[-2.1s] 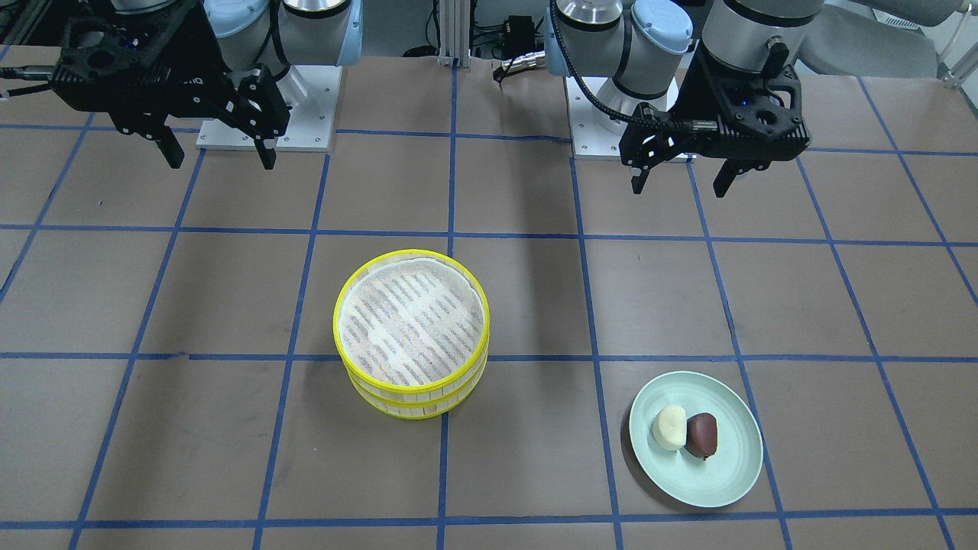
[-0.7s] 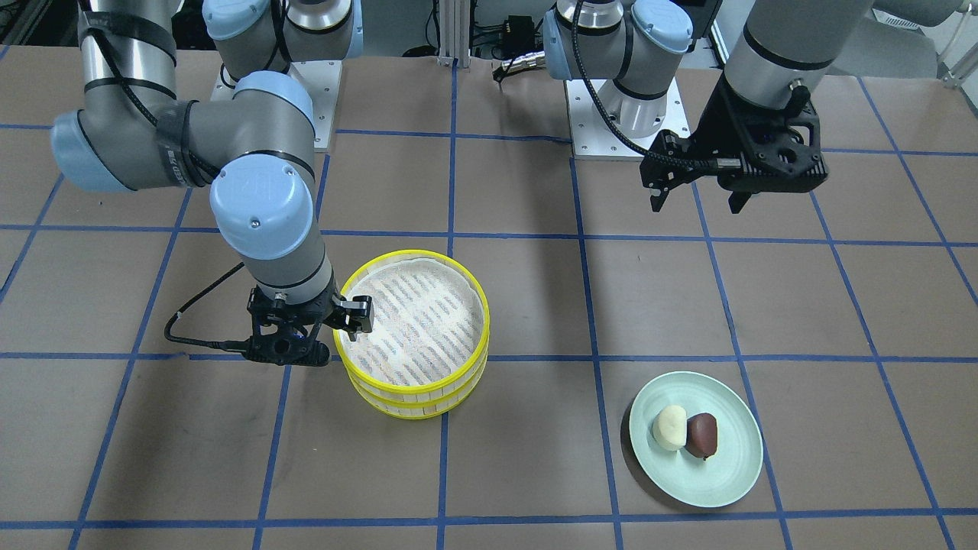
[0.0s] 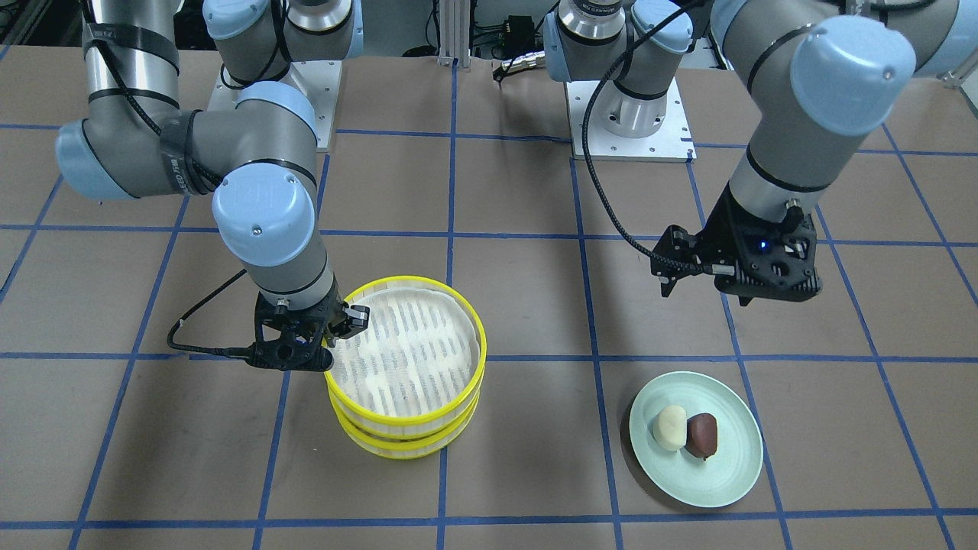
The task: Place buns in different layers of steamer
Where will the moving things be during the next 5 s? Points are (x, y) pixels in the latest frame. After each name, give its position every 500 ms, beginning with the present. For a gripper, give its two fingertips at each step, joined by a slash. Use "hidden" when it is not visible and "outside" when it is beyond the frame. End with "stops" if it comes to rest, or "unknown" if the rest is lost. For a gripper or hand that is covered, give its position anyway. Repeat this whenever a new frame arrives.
yellow-rimmed steamer layer: (405, 357) (352, 329) (272, 324) (248, 303) (237, 289) (252, 287) (260, 286) (256, 288) (253, 290) (253, 286) (260, 284)
white bun: (669, 426) (669, 426) (669, 426) hidden hidden hidden (645, 429) (556, 404) (466, 379) (413, 380) (380, 389)
robot's left gripper: (737, 301)/(666, 293) (728, 384)/(662, 368) (707, 431)/(658, 413) (695, 444)/(650, 426) (680, 441)/(663, 434) (681, 440)/(677, 439) (672, 434)/(668, 433) (582, 410)/(579, 410) (469, 386)/(466, 385) (417, 379)/(413, 378) (426, 382)/(383, 372)
robot's right gripper: (332, 339)/(325, 339) (287, 311)/(280, 311) (175, 319)/(168, 319) (154, 306)/(148, 305) (157, 277)/(150, 277) (171, 279)/(164, 279) (183, 280)/(176, 280) (173, 288)/(166, 288) (171, 290)/(164, 290) (175, 287)/(169, 287) (179, 284)/(172, 284)

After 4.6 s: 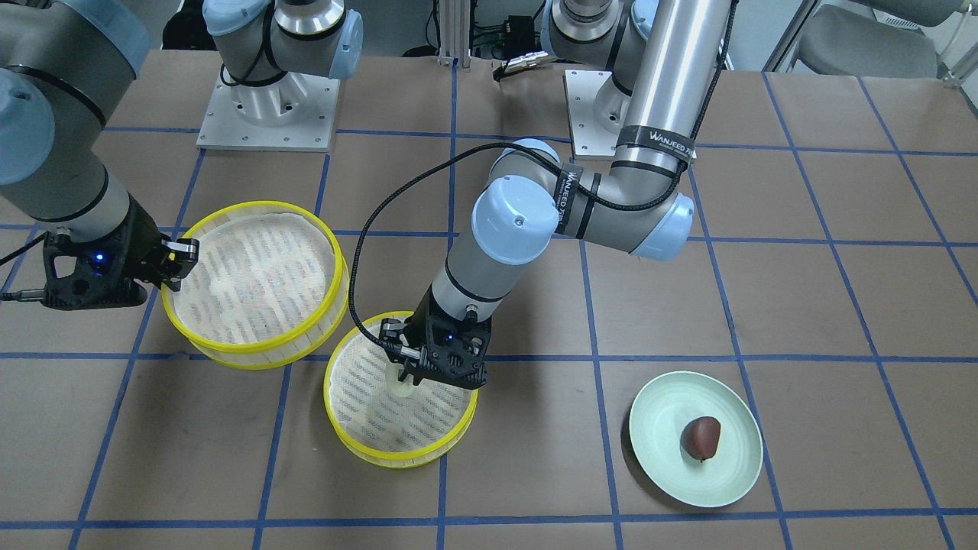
yellow-rimmed steamer layer: (254, 284) (262, 283) (295, 296) (367, 335) (379, 355) (387, 367) (390, 370) stops
white bun: (400, 382) (372, 392) (353, 399) hidden hidden hidden hidden hidden hidden hidden hidden
brown bun: (701, 435) (701, 435) (701, 435) (701, 435) (701, 435) (703, 437) (706, 439) (709, 442) (711, 438) (667, 417) (593, 399)
robot's left gripper: (413, 380)/(403, 378) (433, 381)/(382, 371) (530, 396)/(466, 385) (684, 406)/(618, 393) (741, 415)/(679, 399) (735, 429)/(677, 411) (721, 434)/(673, 420) (706, 434)/(694, 430) (715, 427)/(705, 424) (671, 405)/(664, 404) (590, 375)/(583, 375)
robot's right gripper: (177, 285)/(170, 286) (179, 284)/(173, 284) (214, 296)/(208, 296) (294, 329)/(287, 328) (302, 344)/(296, 343) (322, 345)/(316, 344) (326, 347)/(320, 345) (326, 353)/(320, 351) (326, 354)/(321, 352) (330, 350)/(311, 346) (311, 275)/(240, 263)

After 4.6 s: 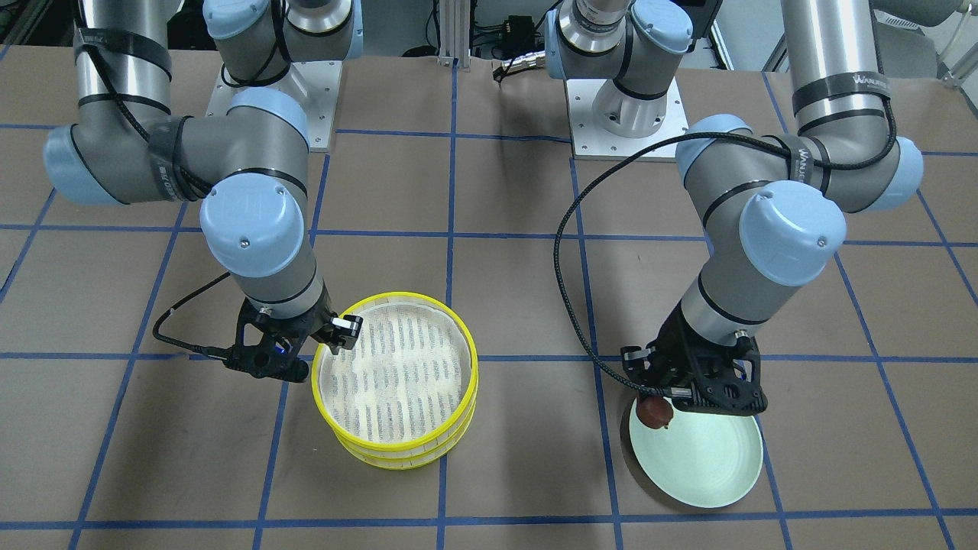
brown bun: (654, 411) (571, 394) (488, 377) (416, 361) (392, 346) (368, 331) (354, 345) stops
robot's left gripper: (651, 398)/(644, 397) (560, 365)/(554, 365) (458, 348)/(452, 348) (409, 352)/(399, 351) (417, 343)/(368, 343) (422, 338)/(364, 340) (472, 345)/(410, 340) (611, 314)/(542, 302) (688, 207)/(614, 199) (699, 167)/(623, 160) (702, 173)/(627, 167)
robot's right gripper: (333, 346)/(299, 339) (299, 223)/(224, 210) (282, 135)/(201, 125) (281, 135)/(198, 127) (274, 151)/(187, 145) (271, 154)/(182, 148) (255, 169)/(170, 160) (237, 187)/(156, 175) (242, 189)/(162, 177) (268, 182)/(188, 173) (278, 179)/(198, 172)

